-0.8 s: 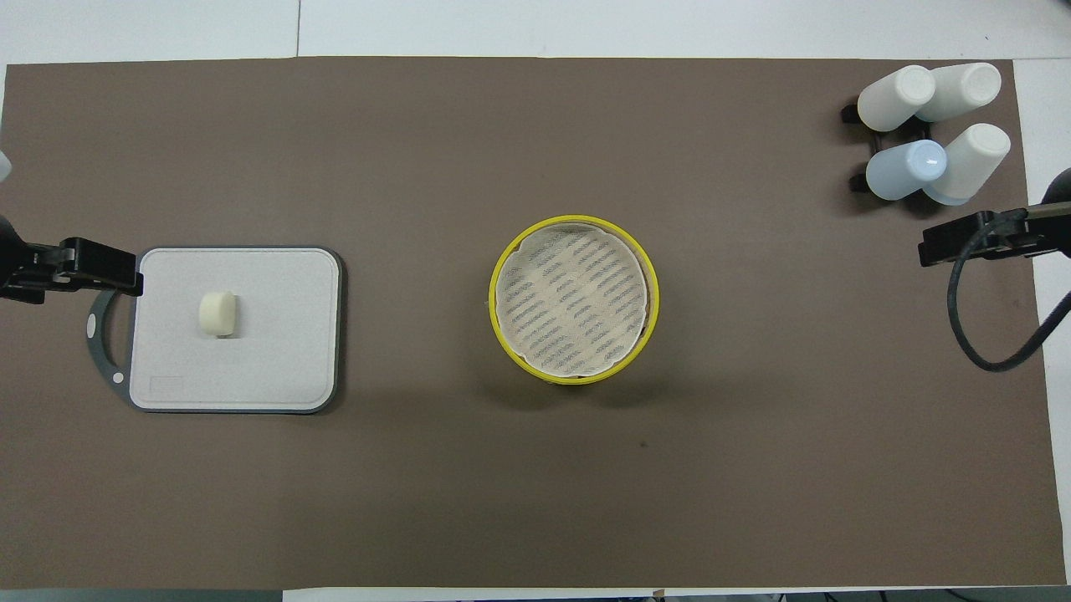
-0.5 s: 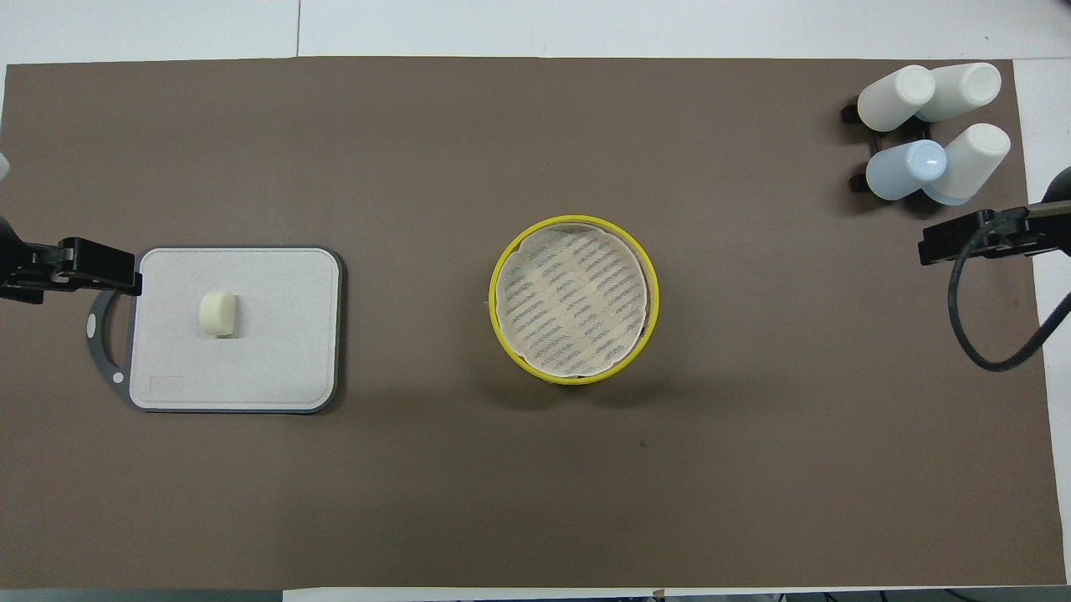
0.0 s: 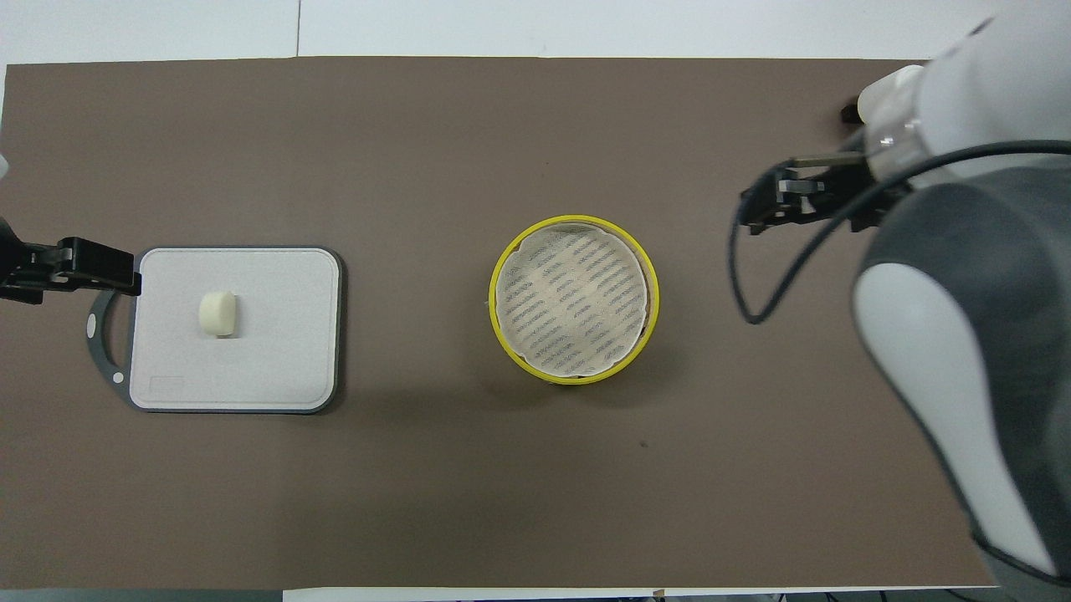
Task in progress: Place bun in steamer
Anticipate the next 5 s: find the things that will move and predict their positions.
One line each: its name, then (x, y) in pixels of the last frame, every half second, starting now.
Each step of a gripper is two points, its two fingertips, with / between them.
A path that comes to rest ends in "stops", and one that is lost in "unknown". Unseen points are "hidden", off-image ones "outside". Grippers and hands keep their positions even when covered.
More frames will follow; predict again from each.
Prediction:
pale white bun: (218, 314) (218, 314) (218, 314) (218, 314) (217, 314) (197, 292) (311, 274) hidden hidden hidden (556, 306)
yellow-rimmed steamer lid: (574, 299) (574, 299) (574, 299) (574, 299) (574, 299) (625, 269) (797, 221) (921, 216) (926, 231) (919, 235) (917, 236)
robot's left gripper: (135, 285)/(44, 294) (151, 289)/(68, 298) (222, 309)/(159, 312) (246, 313)/(189, 315) (237, 312)/(217, 313) (218, 296)/(197, 297) (313, 242)/(289, 250) (525, 276)/(503, 287) (562, 293)/(542, 301) (573, 295)/(533, 309) (451, 254)/(383, 285)
robot's right gripper: (854, 222)/(761, 226) (545, 277)/(468, 276) (523, 282)/(457, 282) (519, 312)/(476, 313) (507, 324)/(493, 324) (522, 312)/(515, 313) (713, 233)/(706, 235) (892, 249)/(885, 252) (863, 269)/(857, 272) (864, 271)/(857, 274) (821, 263)/(815, 266)

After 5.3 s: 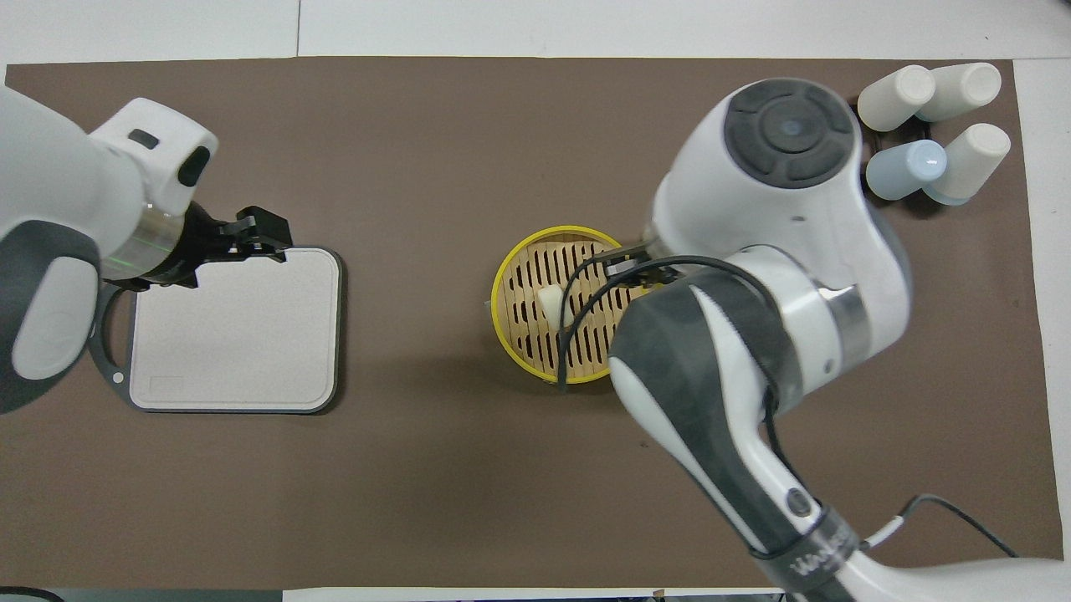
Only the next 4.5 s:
yellow-rimmed steamer lid: hidden (604, 263) (581, 287) (575, 296) stops
robot's left gripper: (290, 252)/(211, 278) (176, 266)/(92, 279) (154, 277)/(66, 290) (138, 295)/(46, 305) (136, 295)/(45, 305) (139, 286)/(49, 297) stops
robot's right gripper: (664, 277)/(656, 278) (507, 305)/(501, 307) (501, 319)/(495, 321) (506, 327)/(500, 329) (503, 329)/(497, 331) (503, 330)/(490, 334) (535, 295)/(469, 312) (817, 249)/(728, 252) (974, 272)/(877, 282) (985, 260)/(888, 267)

